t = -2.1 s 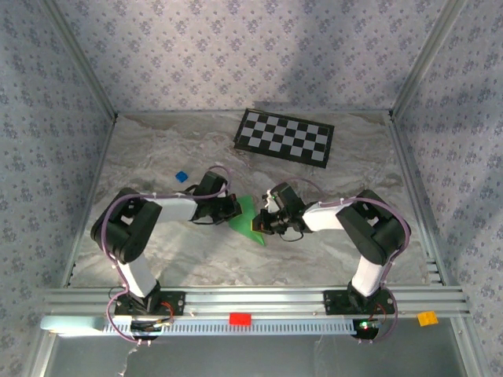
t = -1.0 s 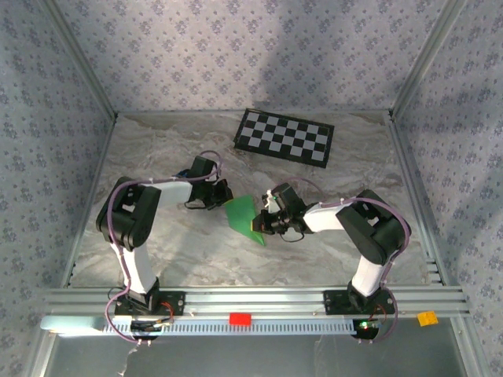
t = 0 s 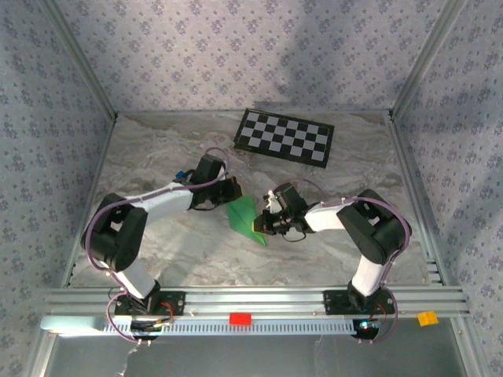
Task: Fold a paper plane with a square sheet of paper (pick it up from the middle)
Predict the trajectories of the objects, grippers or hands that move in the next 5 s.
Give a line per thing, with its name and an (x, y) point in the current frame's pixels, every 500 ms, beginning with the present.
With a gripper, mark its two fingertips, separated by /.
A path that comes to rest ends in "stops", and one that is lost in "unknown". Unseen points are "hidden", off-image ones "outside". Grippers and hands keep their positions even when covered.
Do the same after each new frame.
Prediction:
robot's left gripper: (240, 193)/(240, 193) (243, 212)/(243, 212) stops
robot's right gripper: (254, 230)/(254, 230) (255, 230)/(255, 230) (249, 226)/(249, 226) (250, 228)/(251, 228) (246, 223)/(247, 223) (251, 227)/(252, 228) (256, 236)/(258, 236) (262, 243)/(263, 244) (267, 243)/(269, 244) (254, 228)/(256, 228) (258, 232)/(258, 232)

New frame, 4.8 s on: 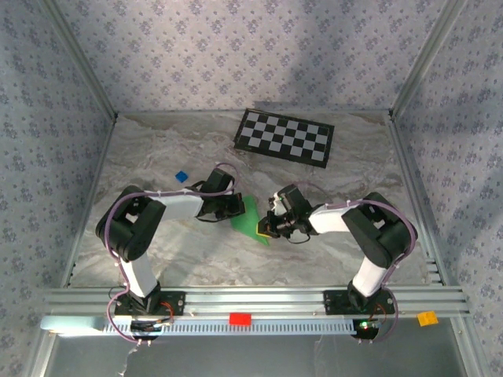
robot's left gripper: (243, 211)/(243, 211) (251, 211)/(251, 211) (249, 220)/(249, 220) (238, 208)/(238, 208) (227, 196)/(227, 196) (241, 195)/(241, 195) (244, 211)/(244, 211) stops
robot's right gripper: (258, 232)/(258, 232) (258, 232)/(258, 232) (258, 232)/(258, 232) (258, 232)/(258, 232) (258, 233)/(258, 233) (258, 233)/(258, 233) (259, 235)/(260, 235) (264, 233)/(269, 234) (269, 245)/(274, 247) stops

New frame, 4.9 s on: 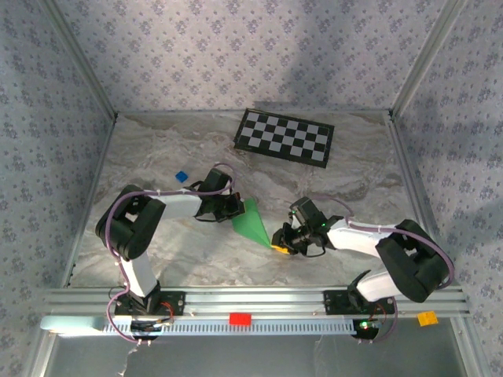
robot's right gripper: (272, 245)/(277, 248) (271, 246)/(275, 248) (268, 248)/(271, 250) (269, 248)/(274, 250) (268, 247)/(272, 250) (264, 241)/(268, 243) (265, 238)/(270, 240) (265, 239)/(269, 241) (261, 240)/(265, 241) (262, 241)/(265, 242) (258, 237)/(261, 238)

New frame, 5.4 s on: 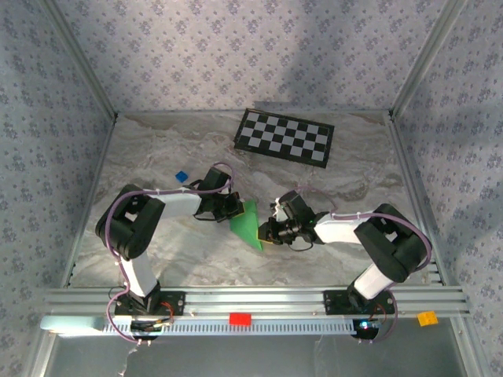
green folded paper: (245, 223) (259, 217) hidden hidden (261, 215) (258, 214) (255, 214) (255, 215) (255, 217) (256, 219) (259, 221)
robot's left gripper: (242, 212)/(242, 212) (240, 200)/(246, 197) (215, 193)/(225, 189) (187, 198)/(199, 192) (176, 202)/(188, 195) (183, 202)/(194, 196) (210, 206)/(218, 202) (233, 208)/(236, 205) (243, 211)/(244, 211) (247, 215)/(247, 215) (249, 218)/(249, 218)
robot's right gripper: (257, 237)/(259, 238) (265, 236)/(265, 236) (295, 214)/(296, 214) (312, 220)/(314, 220) (257, 235)/(262, 231) (269, 223)/(273, 223) (263, 231)/(265, 232) (254, 232)/(255, 233) (248, 236)/(248, 236) (253, 234)/(254, 236) (278, 218)/(282, 222)

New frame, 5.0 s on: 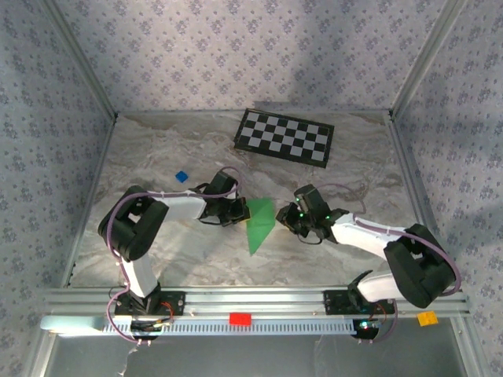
robot's right gripper: (278, 218)/(282, 222) (276, 224)/(282, 229) (272, 228)/(278, 232) (273, 228)/(277, 232) (272, 227)/(276, 232) (268, 222)/(273, 227) (272, 224)/(278, 229) (270, 221)/(275, 226) (269, 218)/(273, 221) (265, 215)/(270, 219) (268, 216)/(268, 216)

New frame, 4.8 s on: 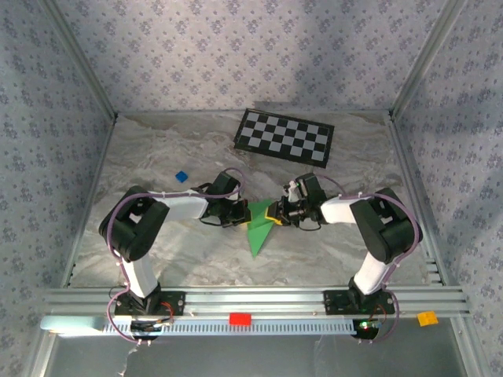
green folded paper: (260, 224) (263, 223) (263, 222) (263, 222) (264, 223) (266, 220) (268, 218) stops
robot's left gripper: (250, 220)/(250, 220) (250, 209)/(252, 208) (254, 219)/(255, 218) (255, 221)/(255, 221) (255, 221)/(255, 221) (254, 220)/(256, 219) (253, 218)/(261, 218) (255, 236)/(266, 242) (255, 234)/(264, 240) (256, 235)/(260, 238) (257, 236)/(258, 236)
robot's right gripper: (265, 216)/(268, 218) (273, 218)/(273, 218) (272, 218)/(272, 219) (271, 213)/(274, 217) (272, 215)/(275, 218) (273, 217)/(274, 218) (278, 215)/(278, 215) stops

